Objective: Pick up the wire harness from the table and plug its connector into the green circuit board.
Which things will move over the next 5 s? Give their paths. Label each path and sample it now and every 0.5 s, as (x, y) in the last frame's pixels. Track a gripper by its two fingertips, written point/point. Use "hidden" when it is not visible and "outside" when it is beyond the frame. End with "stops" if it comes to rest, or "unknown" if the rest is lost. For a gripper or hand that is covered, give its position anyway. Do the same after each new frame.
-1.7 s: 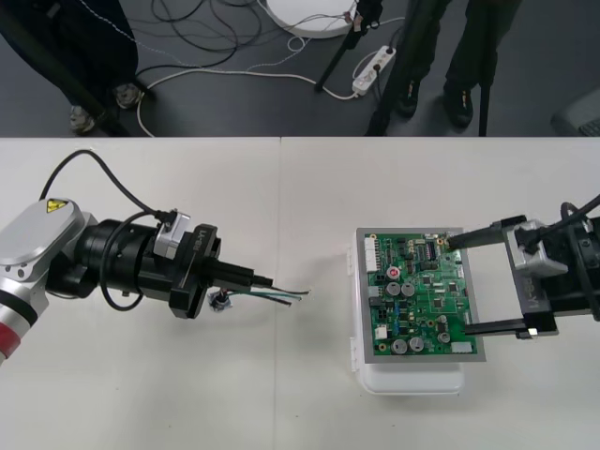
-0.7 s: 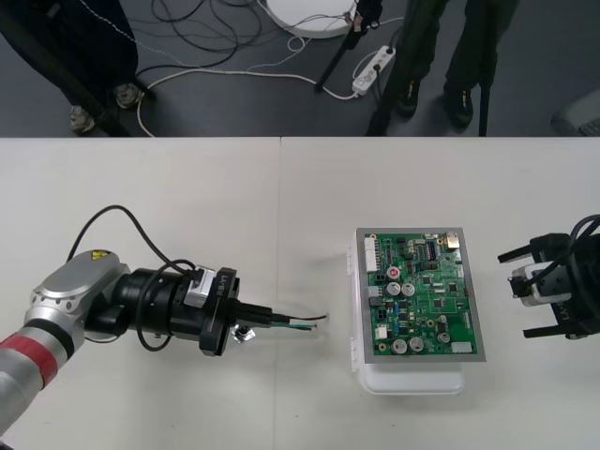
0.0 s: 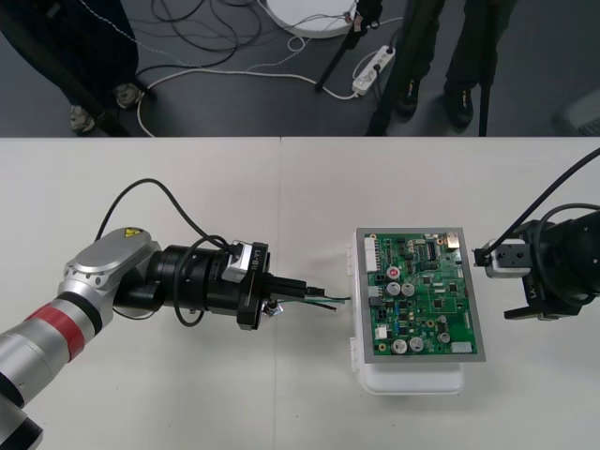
wire harness with metal button: (307, 301) (317, 299) (322, 299) (324, 304) (328, 306) stops
robot's left gripper: (304, 295)/(304, 293) (321, 294)/(322, 292) (332, 293)/(332, 291) (339, 300)/(339, 298) (345, 302)/(345, 300) (346, 305)/(346, 303) (347, 305)/(347, 303) (350, 304)/(351, 302) (351, 304)/(351, 302) stops
robot's right gripper: (511, 311)/(499, 250) (492, 315)/(482, 256) (487, 324)/(474, 265) (487, 326)/(474, 267) (487, 329)/(479, 270) (491, 329)/(479, 269) (485, 331)/(474, 272) (482, 329)/(471, 269) stops

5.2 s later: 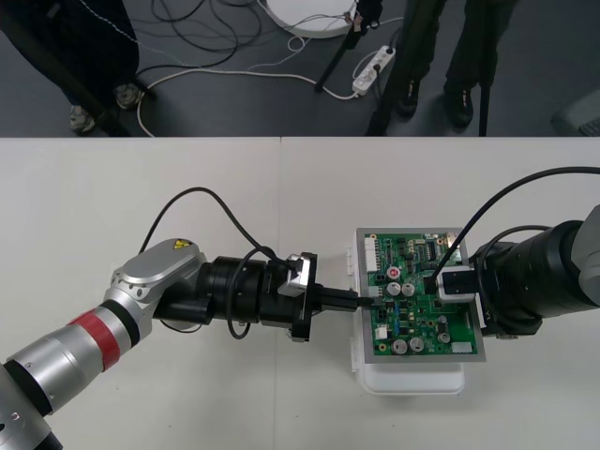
robot's left gripper: (356, 306)/(356, 304) (358, 306)/(358, 304) (359, 310)/(359, 296) (359, 334)/(361, 272) (347, 331)/(349, 270) (286, 329)/(292, 270) (214, 336)/(230, 278) (147, 316)/(167, 254) (98, 317)/(123, 247) (61, 295)/(91, 224) (49, 294)/(80, 222)
robot's right gripper: (482, 327)/(471, 268) (482, 327)/(471, 268) (482, 326)/(471, 267) (487, 320)/(477, 262) (491, 315)/(485, 258) (495, 306)/(495, 251) (488, 296)/(485, 240) (486, 300)/(472, 241) (546, 306)/(513, 240) (581, 301)/(554, 224) (551, 298)/(535, 217)

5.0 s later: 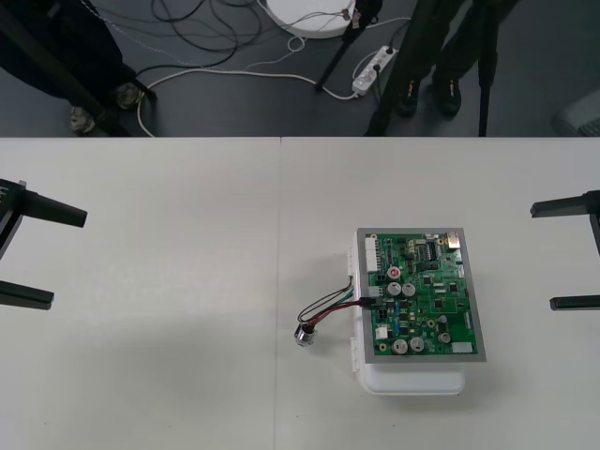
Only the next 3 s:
robot's left gripper: (49, 294)/(80, 222) (44, 297)/(77, 226) (42, 305)/(75, 233) stops
robot's right gripper: (551, 298)/(535, 217) (563, 300)/(555, 213) outside/(596, 215) outside/(594, 233) stops

